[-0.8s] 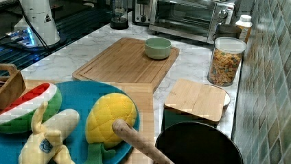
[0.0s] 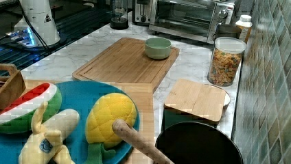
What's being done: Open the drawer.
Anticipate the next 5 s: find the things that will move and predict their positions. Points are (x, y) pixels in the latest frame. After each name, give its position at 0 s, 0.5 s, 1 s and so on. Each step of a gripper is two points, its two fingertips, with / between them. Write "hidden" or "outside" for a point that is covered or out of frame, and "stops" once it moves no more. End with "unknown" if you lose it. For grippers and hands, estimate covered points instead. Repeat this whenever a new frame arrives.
black robot gripper: outside outside (111, 35)/(120, 27) (100, 53)/(108, 43) (89, 72)/(97, 60) (83, 83)/(92, 71) (81, 90)/(92, 78) (79, 94)/(89, 83) (80, 93)/(90, 84) (86, 84)/(97, 76) (92, 75)/(103, 68)

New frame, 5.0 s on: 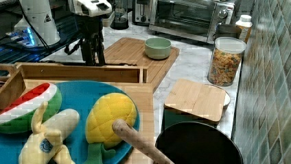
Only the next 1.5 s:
wooden drawer: (77, 87) (80, 81) (83, 74) (85, 69)
black robot gripper: (92, 75)/(103, 68) (94, 68)/(106, 61) (97, 61)/(109, 54) (98, 55)/(111, 48)

